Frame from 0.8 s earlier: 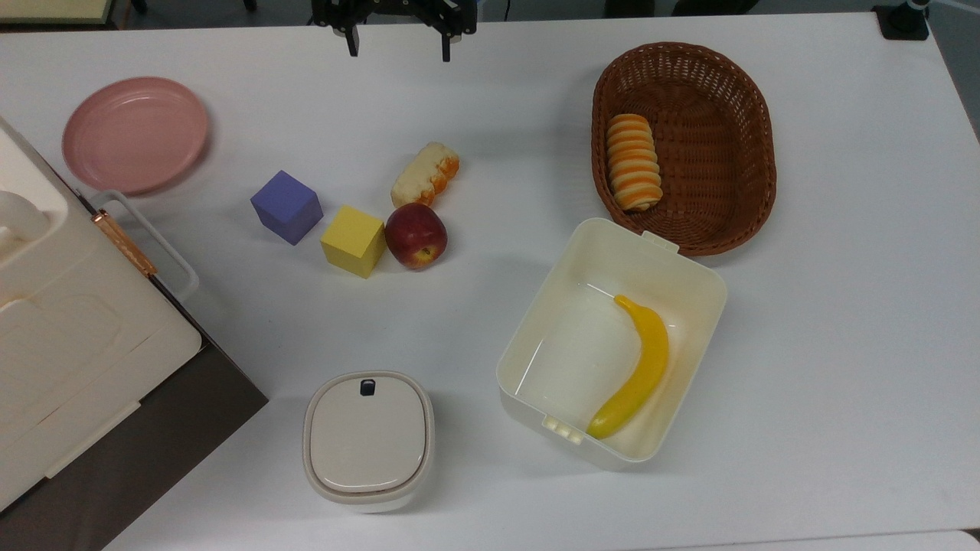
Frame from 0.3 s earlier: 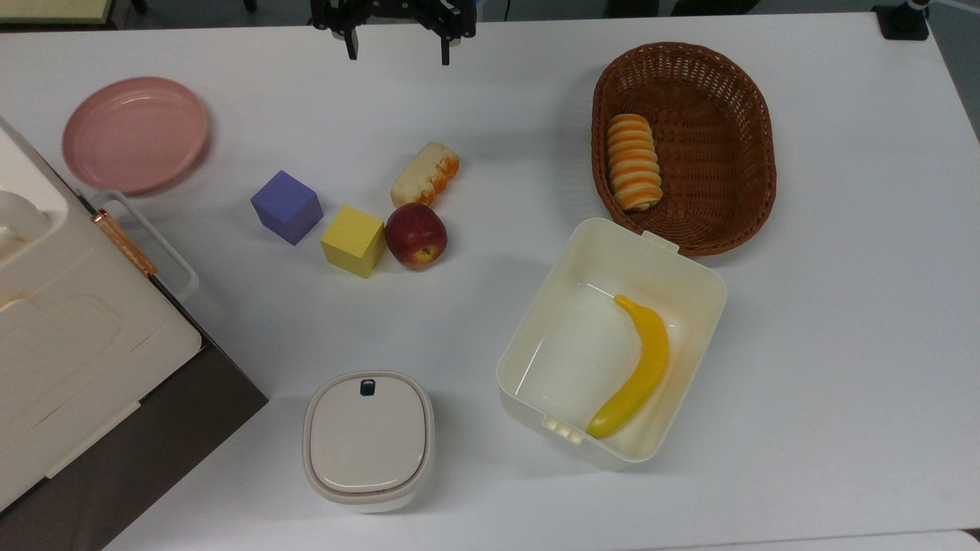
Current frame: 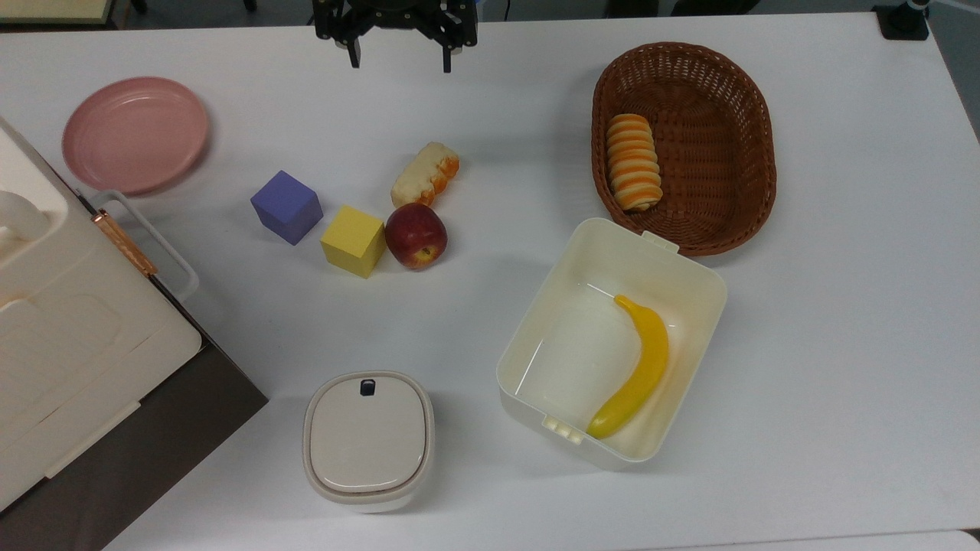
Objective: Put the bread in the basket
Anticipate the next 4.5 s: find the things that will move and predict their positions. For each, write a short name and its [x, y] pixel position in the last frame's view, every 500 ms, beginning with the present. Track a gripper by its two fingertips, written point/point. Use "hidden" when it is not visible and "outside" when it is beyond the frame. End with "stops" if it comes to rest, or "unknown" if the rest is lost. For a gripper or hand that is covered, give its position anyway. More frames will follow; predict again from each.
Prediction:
small bread roll with orange topping: [426, 176] [426, 176] [426, 176] [426, 176] [426, 178] [443, 167] [481, 152] [608, 116] [697, 118] [698, 131]
gripper: [361, 62]/[443, 65] [364, 74]/[444, 78] [365, 101]/[434, 120] [383, 158]/[442, 182] [393, 177]/[445, 198] [415, 183]/[433, 190] [472, 155]/[492, 160] [594, 128]/[620, 127] [661, 93]/[716, 81] [654, 99]/[725, 85]

